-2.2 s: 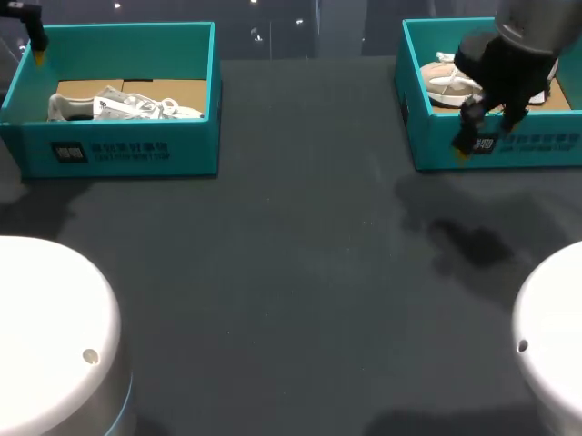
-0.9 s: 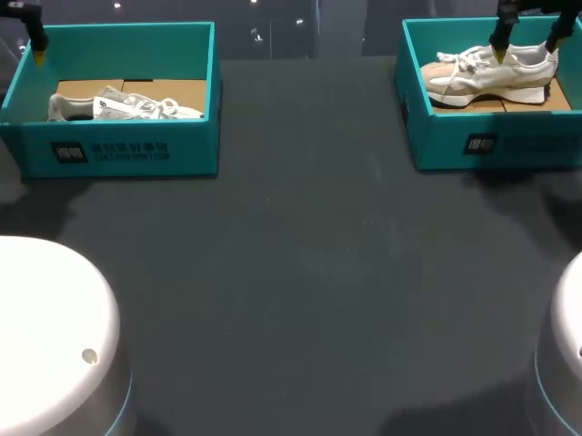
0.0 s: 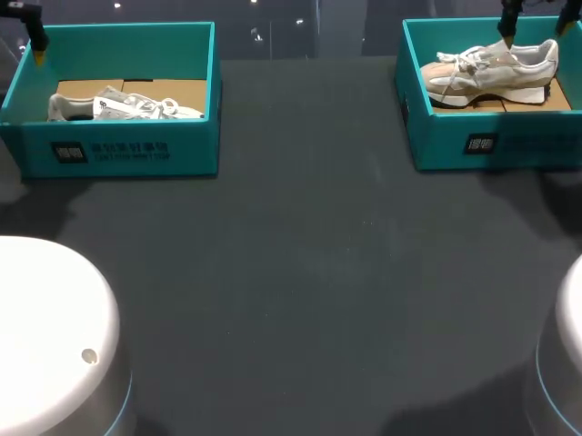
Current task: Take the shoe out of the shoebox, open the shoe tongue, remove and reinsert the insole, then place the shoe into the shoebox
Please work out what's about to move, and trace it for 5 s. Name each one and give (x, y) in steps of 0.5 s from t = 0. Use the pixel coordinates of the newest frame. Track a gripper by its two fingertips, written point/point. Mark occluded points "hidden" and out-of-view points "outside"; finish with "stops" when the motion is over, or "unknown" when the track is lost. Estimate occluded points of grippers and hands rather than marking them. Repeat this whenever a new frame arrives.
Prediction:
robot's right gripper: (508, 48)/(554, 37) (507, 47)/(552, 36) (513, 45)/(558, 33) (522, 47)/(566, 34) (524, 48)/(566, 36) (531, 52)/(573, 44) (537, 62)/(565, 58) (535, 71)/(559, 67) (533, 75)/(559, 73) (537, 74)/(552, 73) (527, 74)/(560, 70)

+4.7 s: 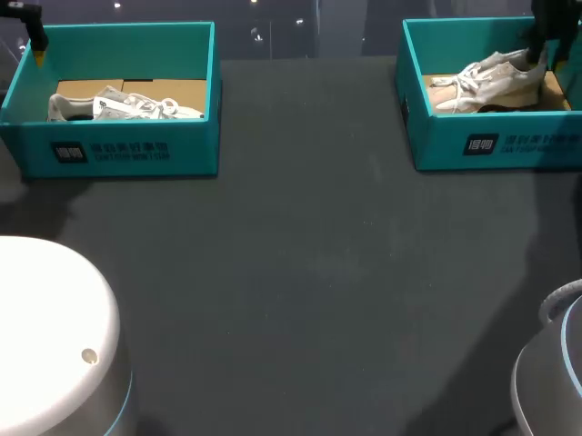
white and beige sneaker: (486, 85) (486, 85) (486, 84) (486, 84) (488, 78) (494, 62) (503, 42) (513, 22) (518, 2) (506, 0) (469, 18)
robot's right gripper: (536, 74)/(551, 73) (525, 72)/(558, 67) (526, 73)/(552, 67) (530, 73)/(547, 68) (541, 69)/(548, 67) (554, 53)/(561, 51) (570, 29)/(578, 27) outside outside outside outside

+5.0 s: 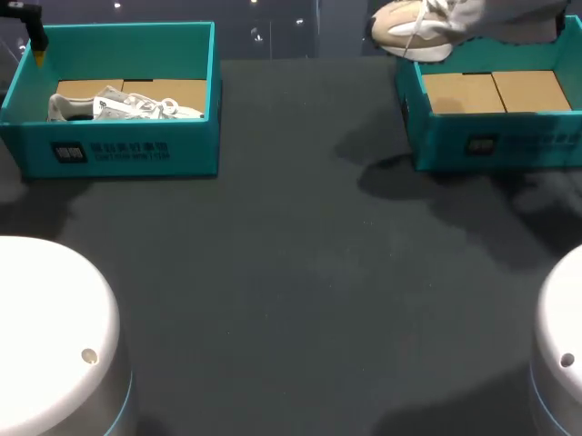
white and beige sneaker: (469, 18) (452, 53) (435, 88) (420, 126) (409, 175) (398, 225) (386, 256) (374, 274) (366, 282) (361, 282) (357, 282)
robot's right gripper: outside (536, 36)/(545, 33) (539, 39)/(548, 36) (511, 121)/(520, 119) (512, 176)/(521, 174) (502, 207)/(511, 205) (479, 253)/(488, 251) (466, 270)/(475, 269) (453, 274)/(461, 273) (440, 274)/(447, 273) (435, 276)/(448, 274)

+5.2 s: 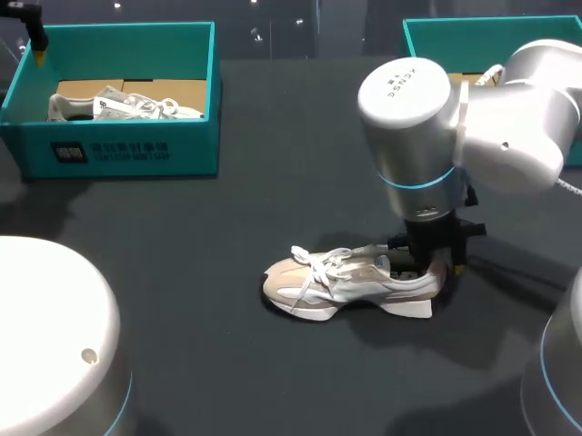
robot's right gripper: (432, 275)/(451, 272) (412, 264)/(457, 254) (414, 254)/(462, 230) (426, 265)/(465, 236) (453, 287)/(471, 250) (457, 291)/(465, 248) (491, 300)/(493, 255) (494, 304)/(494, 258) (488, 301)/(488, 256) (488, 300)/(488, 255) (485, 284)/(484, 243)

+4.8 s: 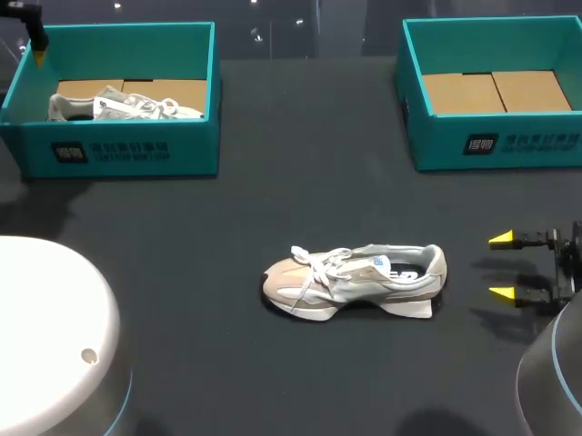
robot's right gripper: (489, 294)/(489, 251) (485, 283)/(483, 241) (485, 282)/(483, 241) (471, 295)/(471, 253) (456, 302)/(457, 259) (439, 303)/(441, 261) (429, 305)/(432, 263) (420, 304)/(422, 263) (406, 307)/(408, 265) (401, 303)/(402, 267) (395, 298)/(394, 261)

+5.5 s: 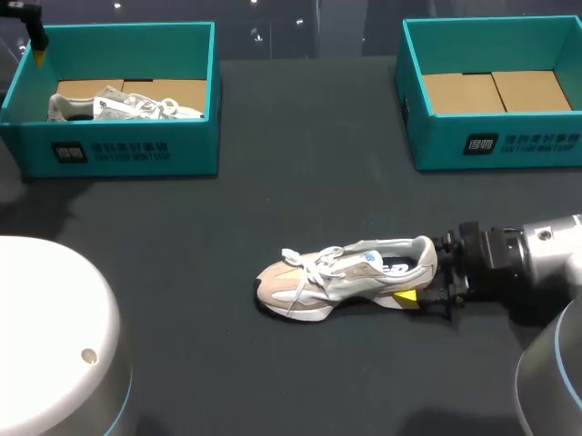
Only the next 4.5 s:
robot's left gripper: (35, 63)/outside (58, 79)/(4, 87) (95, 104)/(46, 125) (105, 107)/(58, 130) (130, 128)/(94, 160) (148, 145)/(126, 185) (155, 161)/(147, 204) (168, 174)/(174, 217) (174, 189)/(192, 229) (180, 218)/(223, 247)

